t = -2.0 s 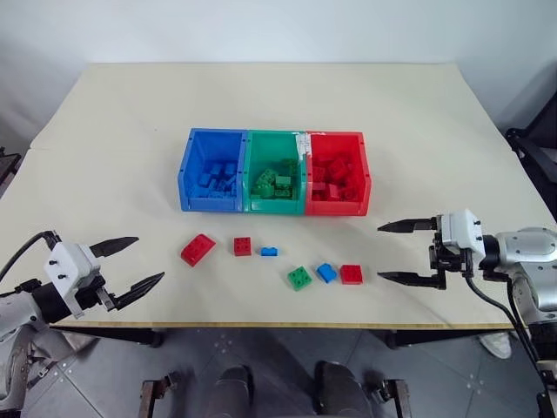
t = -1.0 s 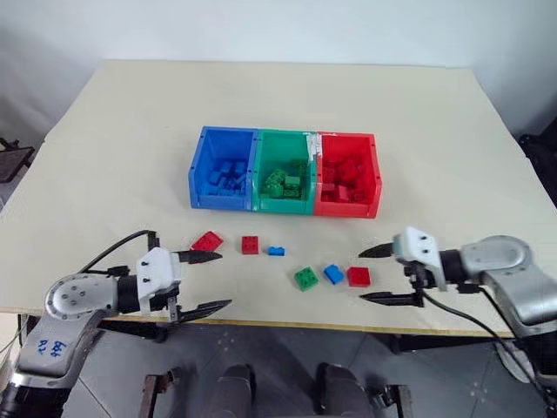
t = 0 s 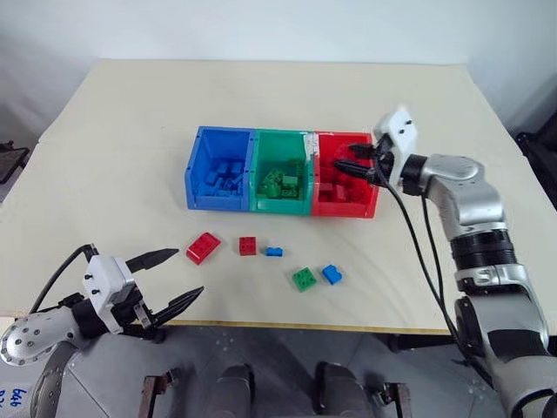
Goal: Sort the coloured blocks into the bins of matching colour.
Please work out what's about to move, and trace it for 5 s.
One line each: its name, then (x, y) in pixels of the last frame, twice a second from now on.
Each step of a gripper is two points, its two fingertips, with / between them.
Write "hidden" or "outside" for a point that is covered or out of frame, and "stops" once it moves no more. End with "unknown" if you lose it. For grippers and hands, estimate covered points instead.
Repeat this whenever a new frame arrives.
red square block: (345, 157) (329, 164) (327, 164) (324, 163) (319, 162) (317, 163) (322, 163) (320, 163) (321, 163) (324, 163) hidden
blue square block: (332, 274) (332, 274) (328, 273) (320, 258) (287, 222) (209, 193) (197, 190) (195, 192) (196, 191) (194, 192) (190, 193)
green square block: (304, 280) (304, 280) (300, 279) (298, 279) (294, 279) (293, 279) (297, 279) (295, 278) (294, 279) (283, 240) (269, 179)
small narrow blue block: (273, 252) (273, 252) (271, 252) (268, 252) (264, 253) (262, 253) (266, 252) (264, 252) stops
red square block: (247, 246) (247, 246) (244, 246) (241, 246) (237, 247) (235, 247) (239, 247) (238, 246) stops
long red block: (203, 248) (203, 248) (200, 248) (197, 249) (192, 252) (189, 252) (194, 250) (192, 250) (193, 250) (192, 250) (189, 252)
left gripper: (179, 250)/(205, 286) (221, 248)/(237, 293) (244, 257)/(252, 305) (219, 252)/(234, 295) (182, 246)/(209, 282) (163, 254)/(196, 287) (189, 249)/(215, 286) (225, 242)/(238, 285) (224, 249)/(235, 294) (198, 257)/(216, 299) (182, 251)/(207, 289)
right gripper: (348, 146)/(333, 163) (379, 205)/(371, 242) (371, 247)/(373, 290) (337, 241)/(337, 272) (286, 210)/(280, 235) (216, 163)/(198, 187) (269, 181)/(257, 219) (347, 230)/(347, 273) (323, 255)/(327, 290) (284, 232)/(282, 252) (281, 178)/(271, 203)

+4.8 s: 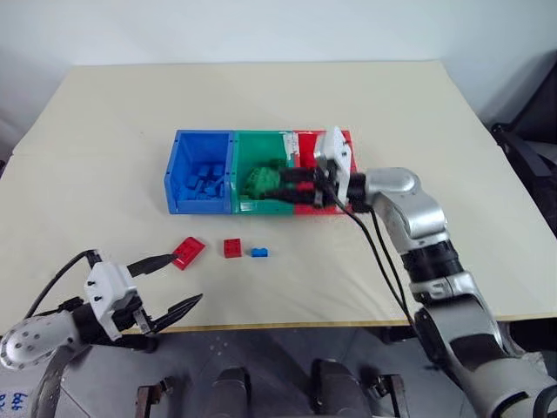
red square block: hidden (325, 163) (317, 162) (320, 163) (325, 163) (326, 163) (319, 162) (313, 162) (325, 163) stops
blue square block: (187, 193) (195, 191) (192, 192) (194, 192) (200, 191) (200, 191) (194, 192) (188, 193) (199, 191) (198, 191) hidden
green square block: (266, 180) (273, 178) (270, 177) (272, 177) (277, 177) (278, 177) (272, 177) (266, 178) (277, 177) stops
small narrow blue block: (259, 253) (264, 252) (262, 252) (264, 252) (268, 249) (265, 229) (234, 201) (203, 172) (215, 170) (215, 169) hidden
red square block: (232, 248) (238, 247) (235, 248) (237, 247) hidden (241, 246) (236, 248) (231, 249) (240, 246) (240, 247) (262, 222)
long red block: (187, 253) (193, 251) (190, 252) (192, 251) (196, 250) (197, 250) (192, 252) (187, 253) (197, 249) stops
left gripper: (178, 255)/(204, 293) (186, 245)/(211, 284) (206, 237)/(225, 276) (246, 231)/(256, 271) (268, 235)/(272, 261) (265, 223)/(269, 233) (213, 210)/(230, 227) (160, 197)/(191, 222) (182, 219)/(202, 254) (223, 229)/(231, 260) (259, 212)/(263, 234)
right gripper: (272, 174)/(260, 194) (296, 183)/(287, 216) (347, 211)/(339, 250) (383, 233)/(375, 276) (390, 239)/(379, 284) (390, 233)/(374, 280) (366, 226)/(354, 273) (343, 219)/(333, 267) (339, 232)/(338, 280) (352, 243)/(348, 290) (378, 241)/(363, 285)

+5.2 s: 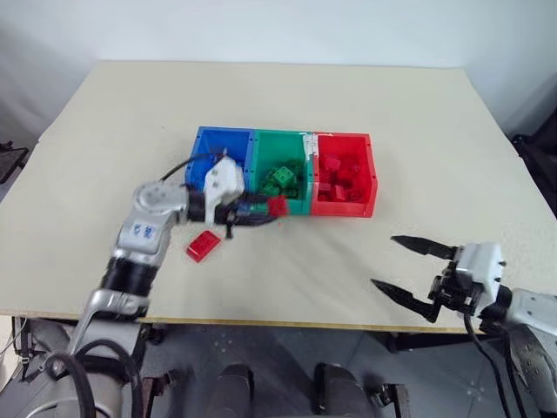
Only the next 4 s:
red square block: (332, 164) hidden (321, 163) (321, 163) (324, 164) (320, 163) (329, 164) (325, 163) (312, 162)
green square block: (284, 177) hidden (274, 178) (274, 178) (277, 178) (272, 178) hidden hidden (264, 179)
red square block: (278, 206) (333, 166) (335, 178) (335, 178) (339, 178) (333, 178) hidden (340, 176) (326, 175)
long red block: (204, 246) (198, 249) (195, 250) (195, 250) (198, 249) (214, 236) (333, 177) (320, 170) (307, 170)
left gripper: (275, 199)/(279, 217) (316, 144)/(329, 172) (241, 174)/(263, 208) (125, 243)/(158, 270) (166, 237)/(195, 257) (205, 231)/(220, 244) (322, 169)/(335, 191) (317, 157)/(329, 184) (245, 176)/(259, 215)
right gripper: (390, 237)/(370, 279) (420, 221)/(383, 254) (375, 218)/(353, 260) (323, 231)/(328, 280) (332, 238)/(335, 286) (356, 241)/(350, 285) (411, 227)/(379, 255) (420, 242)/(383, 269) (391, 236)/(366, 271)

